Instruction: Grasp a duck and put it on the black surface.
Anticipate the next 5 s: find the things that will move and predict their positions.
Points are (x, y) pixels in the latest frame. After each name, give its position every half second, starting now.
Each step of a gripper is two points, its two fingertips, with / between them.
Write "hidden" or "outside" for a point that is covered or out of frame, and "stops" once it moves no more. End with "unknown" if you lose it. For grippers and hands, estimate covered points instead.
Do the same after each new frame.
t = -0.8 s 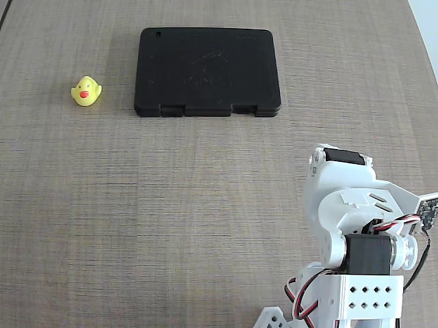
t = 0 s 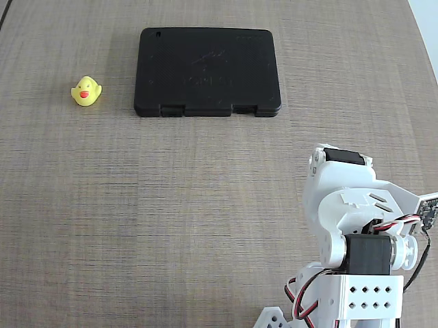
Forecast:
gripper: (315, 157)/(315, 156) (315, 157)/(315, 156) (279, 122)/(279, 122) (201, 102)/(191, 66) (105, 109)/(85, 74) (89, 119)/(68, 88) (100, 106)/(82, 76) (98, 108)/(80, 79) (97, 111)/(80, 83) (95, 106)/(92, 99) (103, 108)/(100, 103)

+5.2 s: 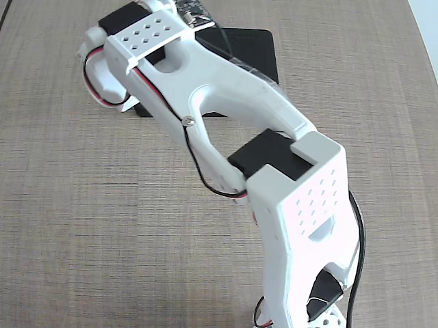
yellow rubber duck: hidden (211, 38) (196, 61) (193, 61) stops
gripper: (121, 91)/(118, 86) (210, 45)/(209, 39) (198, 69)/(196, 63) (196, 71)/(194, 65) (195, 71)/(188, 43) (228, 65)/(222, 30) (284, 114)/(284, 113) (302, 162)/(302, 161) (300, 178)/(300, 177) (303, 187)/(303, 186) (301, 198)/(301, 197)

